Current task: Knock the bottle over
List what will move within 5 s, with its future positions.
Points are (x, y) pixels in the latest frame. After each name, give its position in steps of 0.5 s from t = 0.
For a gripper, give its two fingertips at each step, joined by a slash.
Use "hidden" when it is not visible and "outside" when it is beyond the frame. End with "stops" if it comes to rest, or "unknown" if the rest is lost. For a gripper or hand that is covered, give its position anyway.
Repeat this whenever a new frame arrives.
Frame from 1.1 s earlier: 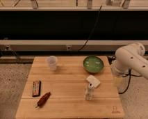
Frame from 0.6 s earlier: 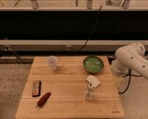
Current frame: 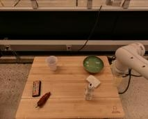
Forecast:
robot's right gripper: (115, 87)/(110, 70) (115, 88)/(110, 71) (114, 92)/(109, 74) (113, 94)/(108, 76) (113, 97)/(107, 79) (112, 99)/(106, 81) (110, 101)/(103, 83) (107, 100)/(100, 84) (102, 95)/(99, 89) (96, 92)/(96, 91) (92, 93)/(91, 92)

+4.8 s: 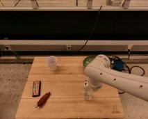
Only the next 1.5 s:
clear plastic bottle: (87, 92) (85, 92) (77, 92) (72, 92)
robot's right gripper: (92, 93)/(92, 92) (89, 93)/(89, 92) (87, 94)/(87, 93) (84, 94)/(83, 93)

